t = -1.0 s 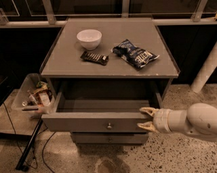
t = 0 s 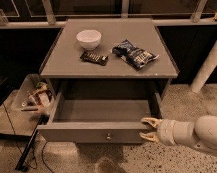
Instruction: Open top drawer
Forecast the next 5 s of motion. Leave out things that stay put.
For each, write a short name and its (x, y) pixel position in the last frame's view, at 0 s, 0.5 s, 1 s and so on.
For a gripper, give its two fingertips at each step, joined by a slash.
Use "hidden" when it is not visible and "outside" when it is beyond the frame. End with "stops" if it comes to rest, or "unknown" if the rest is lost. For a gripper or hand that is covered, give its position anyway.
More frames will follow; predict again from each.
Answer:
gray wooden drawer: (106, 104) (106, 103) (106, 103) (106, 104) (106, 105) (106, 105) (106, 106) (106, 108) (106, 111) stops
robot gripper: (141, 120)/(139, 134) (141, 120)/(140, 134) (142, 120)/(140, 134) (142, 121)/(140, 135) (142, 122)/(141, 136) (143, 122)/(141, 137) (143, 123)/(141, 138) (145, 126)/(142, 140) (146, 129)/(144, 144) stops

